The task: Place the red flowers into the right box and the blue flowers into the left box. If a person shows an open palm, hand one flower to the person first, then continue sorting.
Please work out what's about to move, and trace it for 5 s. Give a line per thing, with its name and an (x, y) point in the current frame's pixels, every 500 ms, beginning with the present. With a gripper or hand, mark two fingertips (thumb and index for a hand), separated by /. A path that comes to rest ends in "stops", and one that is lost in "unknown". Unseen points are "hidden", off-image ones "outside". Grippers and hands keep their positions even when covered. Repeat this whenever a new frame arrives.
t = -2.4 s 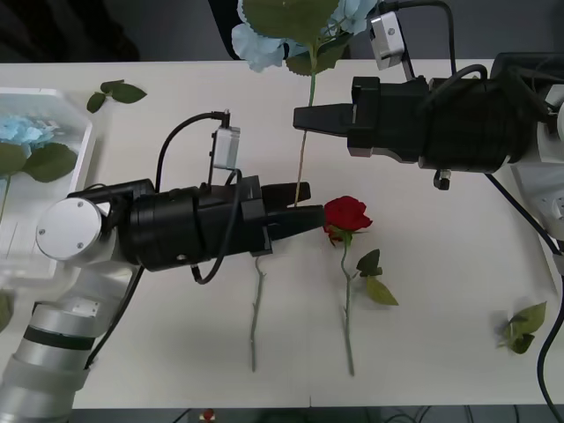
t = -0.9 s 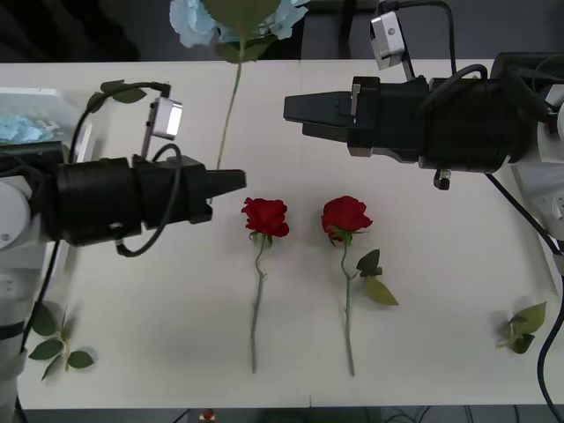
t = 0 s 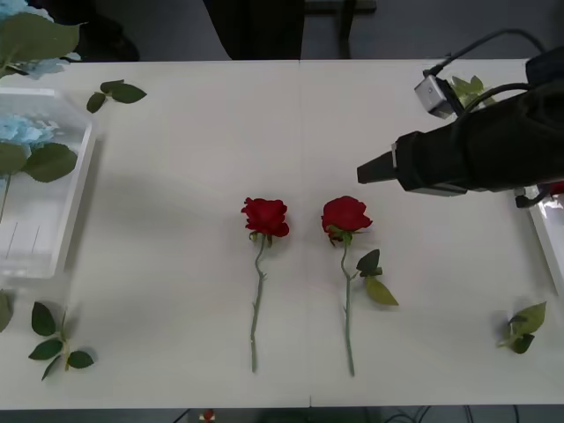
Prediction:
blue flower: (18, 57) (3, 75) (4, 102) (12, 149) (13, 154) stops
red rose with leaves: (352, 270) (352, 270) (352, 270) (352, 270) (350, 270) (348, 255) (349, 176) (343, 60) (328, 19) (322, 18) (316, 15)
right gripper: (358, 174)/(363, 175) (347, 238)/(360, 234) (338, 256)/(358, 253) (334, 261)/(356, 261) (337, 261)/(350, 261) (341, 248)/(345, 248) (341, 183)/(346, 183) (336, 80)/(340, 79) (322, 20)/(326, 18) (311, 17)/(330, 6) (304, 20)/(337, 2)
human hand: outside outside (236, 27)/(238, 58) (267, 103)/(268, 149) (255, 125)/(285, 155) (246, 132)/(285, 157) (252, 134)/(277, 160) (305, 121)/(303, 152) (340, 100)/(338, 125) (337, 91)/(333, 107) (328, 76)/(321, 86)

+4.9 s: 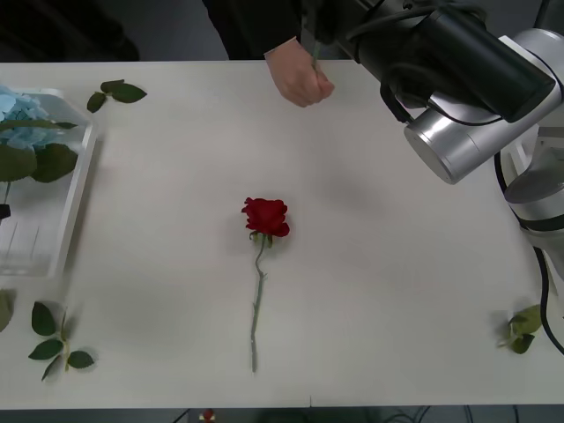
red rose with leaves: (319, 18) (304, 4) hidden hidden hidden hidden hidden hidden hidden hidden hidden
left gripper: (8, 210)/(10, 211) (8, 210)/(10, 211) (8, 210)/(10, 211) outside (117, 142)/(121, 143) (182, 179)/(188, 176) (247, 215)/(256, 210) (250, 226)/(261, 224) (252, 237)/(266, 238) (260, 237)/(271, 239) (258, 247)/(274, 249)
right gripper: (304, 20)/(337, 2) (304, 20)/(337, 2) (320, 42)/(356, 30) (377, 109)/(415, 87) (421, 142)/(451, 108) (468, 166)/(487, 115) (515, 189)/(523, 122) (526, 184)/(532, 118) (538, 179)/(541, 115) stops
human hand: (332, 86)/(324, 95) (313, 36)/(307, 48) outside outside outside outside outside outside outside outside outside

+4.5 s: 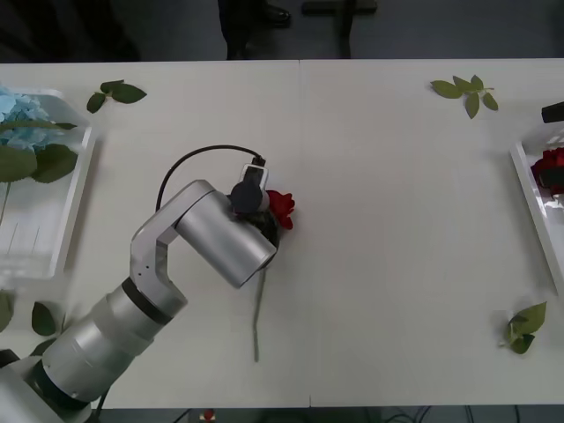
red rose with bare stem: (266, 258) (265, 257) (264, 256) (262, 255) (248, 240) (193, 202) (203, 137) (291, 82) (339, 75) stops
left gripper: (260, 237)/(271, 239) (258, 247)/(274, 249) (259, 246)/(271, 248) (262, 243)/(268, 244) (249, 228)/(254, 229) (197, 185)/(202, 187) (215, 125)/(218, 127) (303, 66)/(306, 69) (351, 54)/(354, 56) stops
right gripper: (540, 178)/(543, 115) (540, 178)/(543, 115) (540, 178)/(543, 115) (540, 178)/(543, 115) (540, 178)/(543, 115) (540, 178)/(543, 115) (540, 178)/(543, 115) (539, 180)/(542, 117) (526, 188)/(527, 131) (474, 183)/(474, 142) (421, 177)/(421, 154)

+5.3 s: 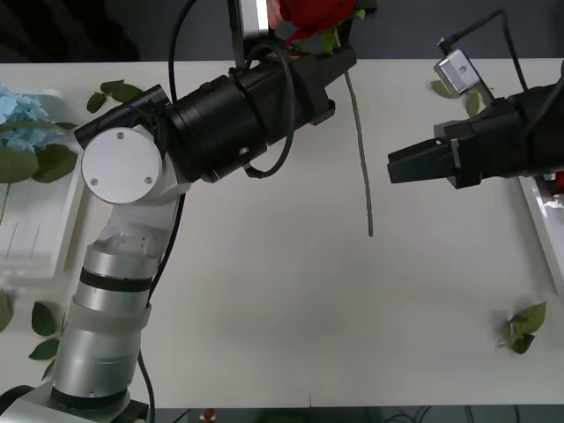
red rose with bare stem: (340, 75) (340, 75) (340, 75) (340, 77) (337, 79) (345, 73) (402, 41) (420, 19) (395, 13) (394, 13) (388, 18)
left gripper: (352, 55)/(355, 56) (352, 55)/(355, 56) (352, 55)/(355, 56) (352, 55)/(355, 56) (347, 55)/(362, 56) (328, 52)/(380, 56) stops
right gripper: (389, 174)/(389, 160) (348, 185)/(354, 174) (342, 179)/(345, 176) (343, 178)/(345, 176) (343, 178)/(345, 176) (345, 174)/(347, 172) (386, 91)/(388, 88) (395, 36)/(397, 32) (371, 29)/(373, 25) (370, 29)/(373, 26) (357, 40)/(390, 14)
human hand: (280, 13)/(274, 28) (255, 94)/(282, 121) (253, 120)/(284, 145) (253, 123)/(284, 150) (255, 123)/(285, 151) (256, 123)/(286, 151) (258, 123)/(289, 150) (277, 113)/(300, 145) (349, 35)/(348, 54) (402, 4)/(390, 12) (414, 6)/(404, 16)

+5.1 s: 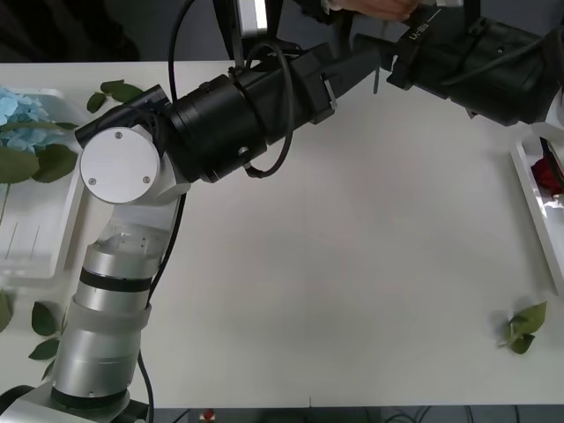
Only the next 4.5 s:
left gripper: (330, 50)/(381, 54) (330, 50)/(381, 54) (330, 50)/(381, 54) (318, 58)/(366, 64) (259, 96)/(292, 115) (204, 128)/(222, 160) (168, 154)/(175, 196) (200, 150)/(210, 193) (186, 133)/(198, 182) (166, 132)/(173, 187)
right gripper: (354, 42)/(394, 11) (359, 50)/(401, 11) (378, 69)/(416, 21) (452, 129)/(467, 66) (514, 156)/(513, 84) (531, 163)/(526, 95) (546, 169)/(537, 103) stops

